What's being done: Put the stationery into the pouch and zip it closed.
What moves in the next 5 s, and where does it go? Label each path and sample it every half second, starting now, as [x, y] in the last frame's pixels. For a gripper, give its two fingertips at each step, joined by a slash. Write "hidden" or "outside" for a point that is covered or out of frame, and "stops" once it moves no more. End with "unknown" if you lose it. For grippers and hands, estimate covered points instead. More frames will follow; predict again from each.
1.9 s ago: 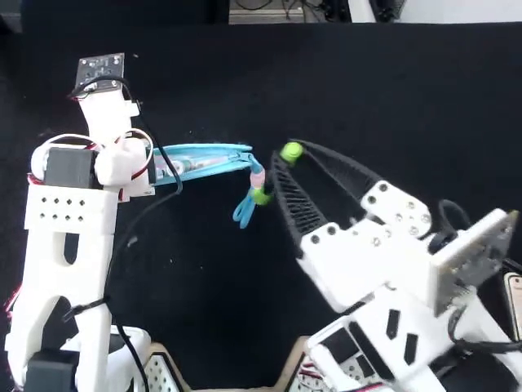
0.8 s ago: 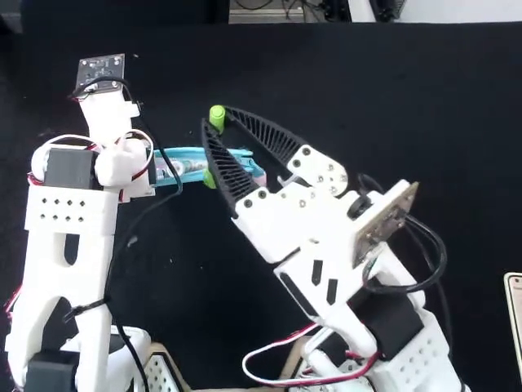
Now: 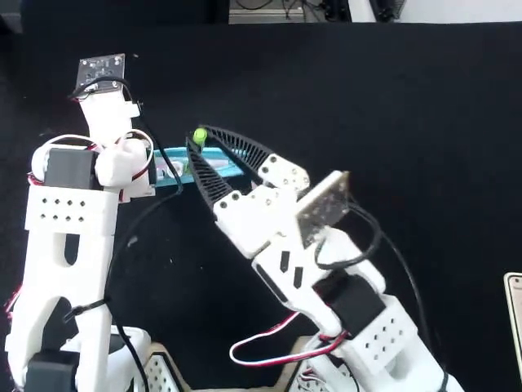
green marker pen: [200, 150] [199, 155] [199, 161] [198, 166] [198, 166] [198, 166] [198, 166] [198, 166] [198, 165] [197, 167] [195, 168]
right gripper: [187, 138]/[201, 125] [216, 155]/[235, 140] [245, 172]/[269, 156] [274, 189]/[303, 171] [253, 192]/[286, 167] [246, 181]/[282, 153] [242, 179]/[276, 151] [242, 175]/[261, 157] [254, 163]/[263, 152] [251, 166]/[262, 153] [248, 169]/[261, 154]

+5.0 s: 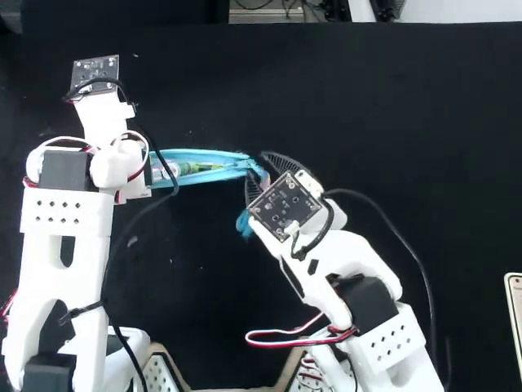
blue mesh zipper pouch: [193, 167] [194, 167] [197, 167] [197, 166] [197, 165] [198, 170] [200, 176] [202, 183] stops
left gripper: [141, 167]/[143, 174] [142, 167]/[143, 174] [145, 167]/[147, 174] [145, 167]/[147, 174] [145, 167]/[147, 174] [148, 171]/[150, 177] [152, 176]/[155, 182] [156, 182]/[160, 187] stops
right gripper: [248, 169]/[261, 154] [247, 170]/[257, 160] [245, 176]/[268, 154] [246, 172]/[256, 162] [248, 171]/[257, 162] [244, 173]/[254, 164] [237, 176]/[247, 166] [229, 179]/[239, 168] [233, 190]/[247, 176] [244, 207]/[265, 188] [256, 224]/[283, 200]

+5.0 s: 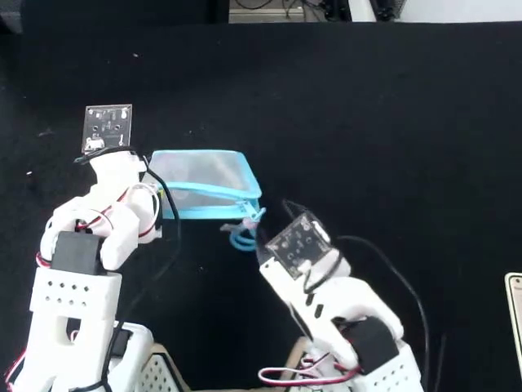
right gripper: [256, 224]/[283, 200] [251, 223]/[277, 201] [246, 222]/[270, 202] [245, 222]/[259, 214] [243, 220]/[262, 210] [245, 216]/[260, 204] [245, 209]/[258, 198] [245, 203]/[255, 193] [236, 195]/[244, 187] [208, 202]/[215, 195] [191, 200]/[197, 192]

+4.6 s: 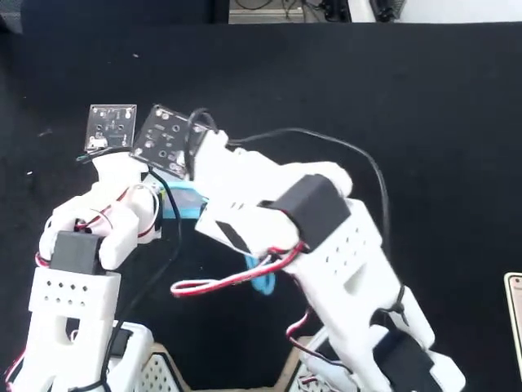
blue mesh zipper pouch: [201, 184] [199, 184] [195, 179] [191, 174] [181, 164] [186, 163] [194, 163] [200, 161] [199, 162] [197, 160] [204, 155]
left gripper: [159, 184]/[164, 189] [157, 184]/[162, 189] [131, 161]/[156, 162] [106, 138]/[151, 134] [90, 155]/[145, 151] [102, 168]/[153, 167] [114, 144]/[159, 147] [130, 138]/[170, 148] [166, 195]/[213, 214] [168, 200]/[216, 220] [155, 190]/[203, 209]
right gripper: [202, 204]/[209, 197] [188, 198]/[194, 191] [189, 186]/[195, 179] [190, 174]/[197, 167] [198, 152]/[205, 146] [203, 132]/[210, 125] [191, 156]/[199, 149] [195, 193]/[202, 185] [197, 162]/[204, 155] [197, 152]/[204, 145] [198, 151]/[206, 143]

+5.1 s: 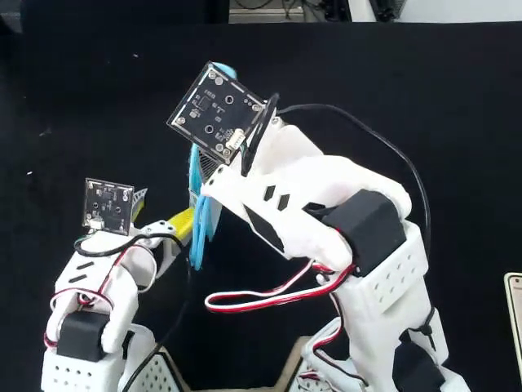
blue mesh zipper pouch: [212, 153] [217, 154] [215, 153] [213, 152] [210, 152] [205, 157] [203, 159] [208, 157] [214, 160] [225, 167] [225, 173]
left gripper: [147, 189]/[196, 207] [164, 196]/[213, 218] [169, 182]/[215, 208] [170, 176]/[200, 191] [170, 170]/[184, 173] [166, 182]/[178, 185] [165, 187]/[176, 191] [167, 187]/[177, 191] [167, 187]/[177, 192] [163, 188]/[170, 190] [162, 188]/[166, 189]
right gripper: [199, 150]/[206, 143] [199, 150]/[206, 143] [199, 150]/[206, 143] [199, 151]/[206, 143] [199, 151]/[206, 144] [218, 154]/[225, 147] [230, 145]/[238, 138] [256, 109]/[264, 103] [280, 95]/[288, 88] [272, 109]/[280, 102] [255, 120]/[263, 114]

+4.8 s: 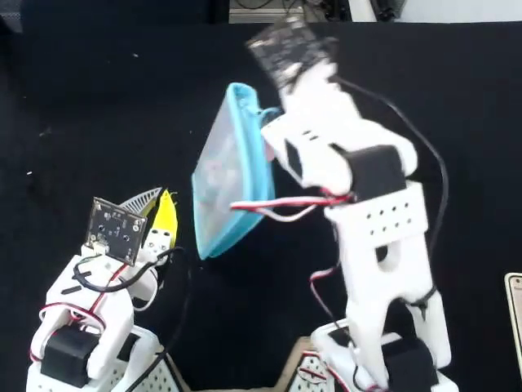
blue mesh zipper pouch: [232, 171] [218, 172] [208, 168] [203, 167] [200, 164] [201, 164] [203, 167] [204, 168] [204, 170] [192, 167] [162, 158]
left gripper: [162, 188]/[166, 189] [158, 194]/[175, 201] [150, 211]/[198, 230] [177, 195]/[219, 215] [179, 189]/[204, 201] [177, 196]/[187, 205] [179, 199]/[188, 208] [178, 201]/[187, 210] [175, 203]/[184, 212] [165, 196]/[174, 203] [139, 168]/[148, 173]
right gripper: [267, 117]/[275, 110] [240, 120]/[248, 113] [219, 115]/[227, 109] [220, 121]/[228, 114] [233, 119]/[241, 111] [250, 112]/[258, 105] [259, 106]/[267, 99] [252, 118]/[261, 111] [245, 154]/[263, 142] [266, 182]/[289, 167] [295, 201]/[304, 197]

